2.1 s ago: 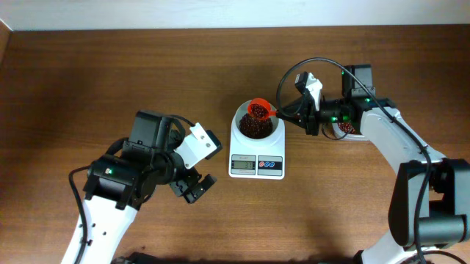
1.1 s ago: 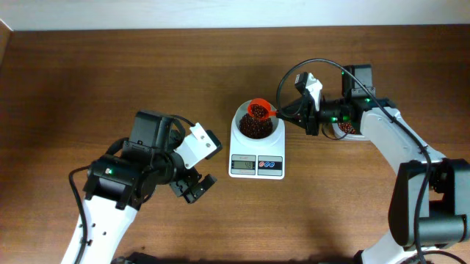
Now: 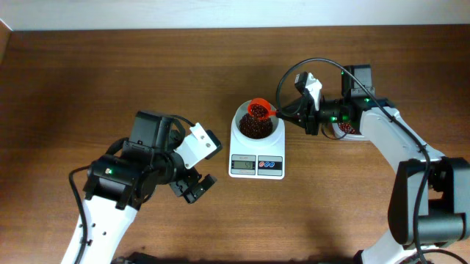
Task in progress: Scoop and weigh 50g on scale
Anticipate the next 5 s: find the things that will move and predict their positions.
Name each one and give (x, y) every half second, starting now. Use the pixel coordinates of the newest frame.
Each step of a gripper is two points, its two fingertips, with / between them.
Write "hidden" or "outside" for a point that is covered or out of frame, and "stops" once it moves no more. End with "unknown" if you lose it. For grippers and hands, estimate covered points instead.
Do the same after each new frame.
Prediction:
red measuring scoop: (272, 111) (272, 111) (272, 111) (272, 112) (280, 108) (310, 105) (349, 111) (371, 122) (372, 118) (374, 113) (385, 107)
robot's right gripper: (278, 114)/(278, 114) (278, 114)/(278, 114) (278, 114)/(278, 114) (278, 114)/(278, 114) (278, 114)/(278, 114) (319, 101)/(319, 101) (354, 117)/(354, 117) (373, 125)/(374, 125) (369, 121)/(369, 121) (389, 111)/(389, 111) (380, 110)/(380, 110)

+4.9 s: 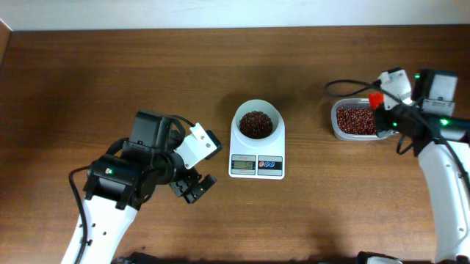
red measuring scoop: (384, 107) (388, 106) (373, 134) (345, 169) (326, 192) (326, 194) (343, 182) (341, 188) stops
robot's right gripper: (379, 110)/(380, 110) (385, 110)/(385, 110) (368, 134)/(369, 134) (350, 181)/(350, 181) (324, 198)/(324, 198) (327, 195)/(328, 195) (346, 184)/(349, 189) (344, 182)/(361, 203) (381, 163)/(407, 187) (377, 143)/(407, 155) (370, 156)/(405, 162)

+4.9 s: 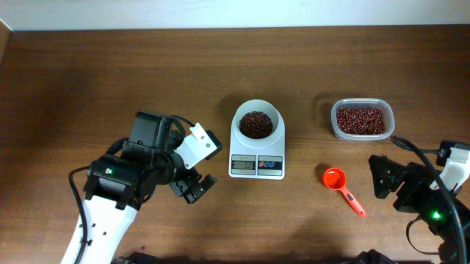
robot's left gripper: (192, 149)/(215, 181) (192, 149)/(215, 181) (192, 149)/(215, 181) (192, 149)/(215, 181) (192, 149)/(215, 181) (192, 149)/(215, 181) (192, 149)/(215, 181) (192, 149)/(215, 181) (192, 149)/(215, 181) (179, 165)/(206, 201) (177, 180)/(210, 211)
robot's right gripper: (370, 156)/(405, 162) (365, 162)/(399, 170) (341, 150)/(380, 139) (339, 159)/(379, 151) (340, 158)/(379, 153) (343, 159)/(381, 158) stops

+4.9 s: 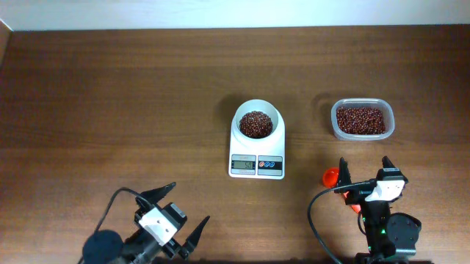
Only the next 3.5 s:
robot's left gripper: (176, 184)/(209, 216) (171, 159)/(206, 181) (143, 155)/(183, 163) (141, 158)/(180, 164) stops

